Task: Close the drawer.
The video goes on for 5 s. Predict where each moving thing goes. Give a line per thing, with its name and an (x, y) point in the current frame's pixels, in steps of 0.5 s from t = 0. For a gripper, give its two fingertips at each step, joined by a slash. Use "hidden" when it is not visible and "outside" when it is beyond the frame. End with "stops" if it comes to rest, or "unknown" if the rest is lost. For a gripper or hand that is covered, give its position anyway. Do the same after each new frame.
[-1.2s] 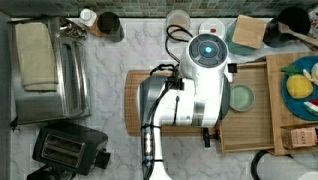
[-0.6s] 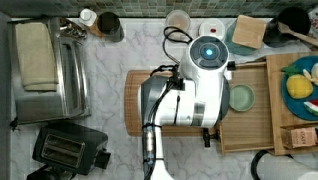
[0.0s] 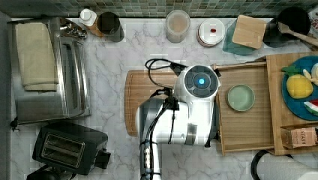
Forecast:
wooden drawer with black handle: (241, 107) (241, 107) (241, 107) (241, 107) (241, 107) (241, 107) (254, 106) (275, 104) (286, 103) (290, 103) (290, 103)
small green bowl: (241, 97) (241, 97) (241, 97) (241, 97) (241, 97) (241, 97) (252, 96) hidden hidden hidden hidden
gripper: (182, 98)/(178, 97) (181, 95)/(177, 95) (181, 100)/(177, 101) (181, 107)/(177, 108) (185, 111)/(181, 112) (194, 112)/(190, 113) (213, 111)/(210, 112) (235, 105)/(231, 105) (249, 102)/(245, 102) stops

